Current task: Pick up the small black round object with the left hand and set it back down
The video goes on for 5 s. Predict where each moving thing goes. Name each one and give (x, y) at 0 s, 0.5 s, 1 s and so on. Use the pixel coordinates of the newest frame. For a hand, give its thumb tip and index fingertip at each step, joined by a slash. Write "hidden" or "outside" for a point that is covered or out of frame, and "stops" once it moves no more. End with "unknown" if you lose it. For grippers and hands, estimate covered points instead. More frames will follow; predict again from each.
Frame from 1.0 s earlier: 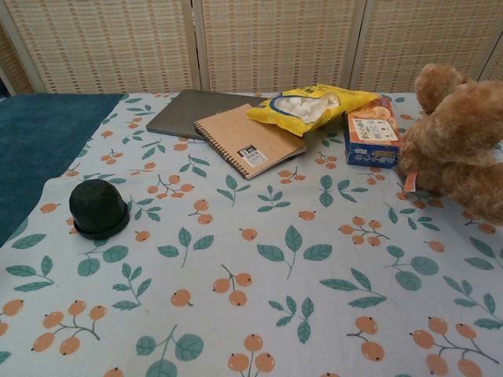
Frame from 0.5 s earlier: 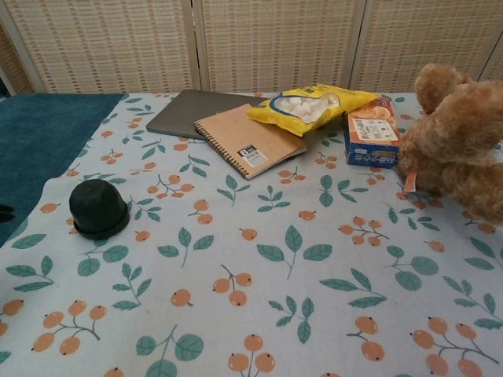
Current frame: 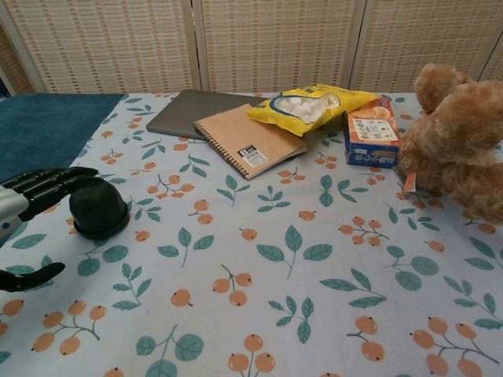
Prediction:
black dice cup cover: (98, 207) (98, 207) (99, 204) (96, 199) (89, 190) (89, 159) (66, 103) (61, 107) (58, 141) (93, 184) (96, 197)
black round dice tray: (101, 218) (101, 218) (101, 215) (100, 210) (95, 200) (97, 161) (61, 81) (69, 107) (67, 153) (98, 197) (101, 210)
robot hand: (63, 266)/(102, 181) (104, 259)/(139, 185) (106, 249)/(137, 185) (101, 233)/(129, 175) (85, 224)/(115, 178) (77, 163)/(97, 137) (46, 77)/(98, 121) (61, 96)/(64, 84) (55, 170)/(89, 132) (87, 216)/(129, 173) (90, 229)/(135, 174)

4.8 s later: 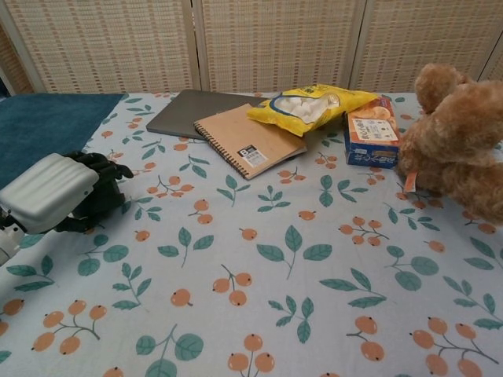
black dice cup cover: (94, 193) (99, 203) (101, 213) (94, 214) (95, 212) (95, 212) (95, 212) (86, 182) (66, 174) (45, 193) (44, 196)
black round dice tray: (100, 206) (102, 215) (103, 224) (99, 226) (100, 225) (100, 225) (100, 225) (102, 223) stops
robot hand: (89, 225)/(131, 176) (92, 235)/(140, 172) (97, 247)/(147, 169) (85, 240)/(134, 164) (81, 231)/(125, 156) (81, 231)/(118, 183) (83, 230)/(113, 189) (72, 200)/(102, 156) (51, 193)/(82, 150) (26, 209)/(63, 159) (21, 208)/(64, 144)

